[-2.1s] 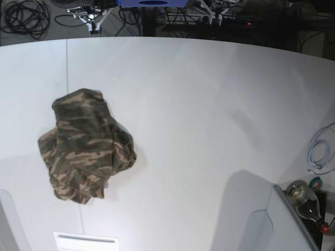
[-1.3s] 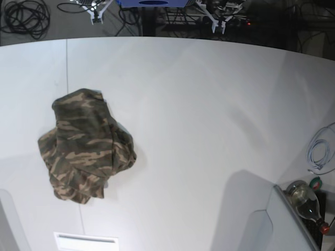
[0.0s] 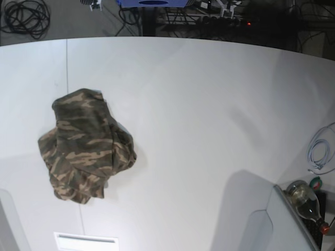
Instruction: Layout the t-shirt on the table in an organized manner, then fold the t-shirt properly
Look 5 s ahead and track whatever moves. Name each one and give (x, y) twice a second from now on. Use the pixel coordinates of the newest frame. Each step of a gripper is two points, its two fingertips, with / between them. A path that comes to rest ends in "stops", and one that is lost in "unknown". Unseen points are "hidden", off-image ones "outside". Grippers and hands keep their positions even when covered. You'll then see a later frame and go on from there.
camouflage t-shirt: (85, 146) (85, 146) (85, 146) (85, 146) (85, 146) (85, 146) (86, 148) (92, 141) (110, 131) (116, 126) (118, 124)
robot's left gripper: outside outside (250, 22)/(250, 22) (241, 78)/(241, 78) (229, 92)/(219, 92) (235, 98)/(223, 98) (168, 124)/(157, 119) (173, 165)/(161, 161) (277, 126)/(266, 126) (265, 128)/(254, 129) (330, 94)/(321, 99)
robot's right gripper: outside outside outside (81, 81)/(70, 80) (108, 103)/(88, 109) (102, 112)/(101, 112) (99, 101)/(99, 101) (129, 82)/(128, 83) (192, 64)/(192, 65) (197, 88)/(183, 103) (176, 144)/(152, 150)

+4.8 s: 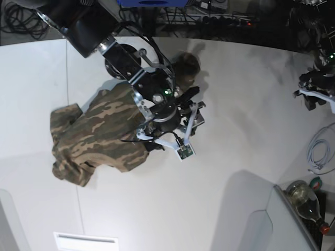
camouflage t-shirt: (118, 124) (118, 124) (119, 124) (120, 123) (115, 122) (111, 118) (108, 115) (105, 112) (96, 110) (76, 104) (68, 101)
robot's left gripper: (317, 105)/(307, 109) (326, 94)/(317, 99) (326, 95)/(317, 100) (317, 97)/(307, 101) (234, 135)/(221, 133) (129, 148)/(118, 142) (133, 135)/(133, 135) (136, 125)/(135, 125) (144, 125)/(144, 125) (158, 127)/(158, 126) (213, 125)/(213, 125)
robot's right gripper: (188, 138)/(164, 149) (172, 139)/(148, 144) (149, 141)/(149, 141) (166, 138)/(166, 138) (75, 129)/(74, 129) (5, 107)/(5, 107) (46, 139)/(20, 129) (59, 131)/(38, 125) (39, 119)/(38, 118) outside outside

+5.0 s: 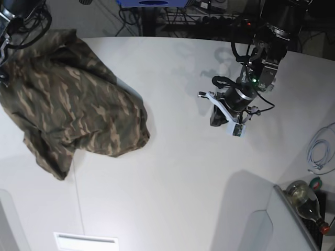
camouflage t-shirt: (68, 101) (68, 101) (68, 101) (70, 106) (122, 116) (122, 116) (122, 116) (122, 116) (123, 117) (127, 116) (117, 127)
robot's left gripper: (213, 125)/(213, 125) (201, 117)/(200, 117) (114, 114)/(98, 100) (129, 120)/(114, 108) (173, 198)/(154, 192) (220, 130)/(197, 131) (184, 119)/(161, 119) (181, 121)/(175, 121) (184, 121)/(184, 121) (192, 120)/(191, 120) (198, 138)/(197, 139)
robot's right gripper: outside outside (29, 130)/(29, 130) (1, 129)/(1, 129) (8, 160)/(7, 160) (46, 112)/(32, 108) (41, 100)/(27, 96) (66, 86)/(52, 81) (79, 87)/(56, 83) (69, 91)/(48, 84) (51, 96)/(50, 96)

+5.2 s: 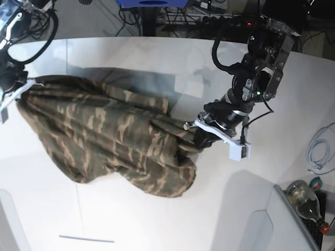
camouflage t-shirt: (111, 133) (119, 121) (104, 182) (71, 234) (104, 154) (110, 147) (108, 142) (107, 141) (107, 141) (112, 138) (120, 132)
robot's left gripper: (201, 145)/(200, 145) (195, 161)/(195, 161) outside (174, 249)/(174, 250) (180, 139)/(179, 139) (190, 112)/(183, 111) (231, 163)/(212, 168) (217, 173)/(200, 179) (205, 167)/(204, 167) (218, 153)/(217, 153) (239, 127)/(233, 131)
robot's right gripper: (24, 101)/(23, 101) (34, 121)/(33, 121) outside outside (24, 116)/(23, 116) (28, 102)/(27, 102) (22, 87)/(21, 87) (22, 86)/(21, 86) (23, 87)/(22, 87) (18, 95)/(17, 95) (15, 98)/(14, 98)

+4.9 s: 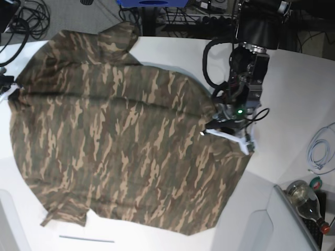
camouflage t-shirt: (120, 132) (120, 131) (120, 131) (120, 131) (119, 131) (119, 131) (119, 131) (119, 131) (124, 130) (134, 125) (136, 123)
robot's left gripper: (228, 130)/(226, 131) (236, 144)/(230, 149) (240, 138)/(226, 148) (236, 150)/(222, 159) (230, 150)/(216, 158) (221, 159)/(221, 159) (224, 159)/(223, 159) (246, 160)/(246, 160) (271, 122)/(271, 123) (274, 79)/(273, 80) (281, 74)/(281, 75)
robot's right gripper: (15, 100)/(14, 100) (15, 96)/(14, 96) (15, 96)/(14, 96) (15, 96)/(14, 96) (15, 98)/(14, 97) (15, 98)/(14, 98) (15, 98)/(14, 97) (15, 100)/(14, 100) (18, 103)/(17, 103) (30, 99)/(29, 98) (16, 101)/(15, 101)

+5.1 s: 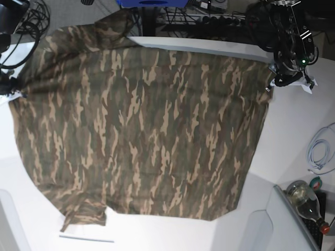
camouflage t-shirt: (136, 123) (136, 123) (137, 122) (135, 125) (134, 129) (134, 138) stops
robot's left gripper: (280, 74)/(280, 75) (276, 73)/(276, 73) (288, 61)/(276, 77) (260, 118)/(259, 118) (246, 138)/(246, 138) (243, 172)/(243, 172) (284, 114)/(284, 114) (300, 70)/(283, 80) (276, 86)/(259, 96) (267, 88)/(266, 89) (267, 88)/(266, 89)
robot's right gripper: (14, 99)/(13, 98) (18, 114)/(5, 104) (11, 127)/outside (26, 119)/(26, 119) (22, 130)/(22, 129) (20, 160)/(20, 160) (15, 129)/(1, 122) (30, 107)/(7, 97) (8, 94)/outside (39, 70)/(23, 58) (61, 64)/(43, 54)

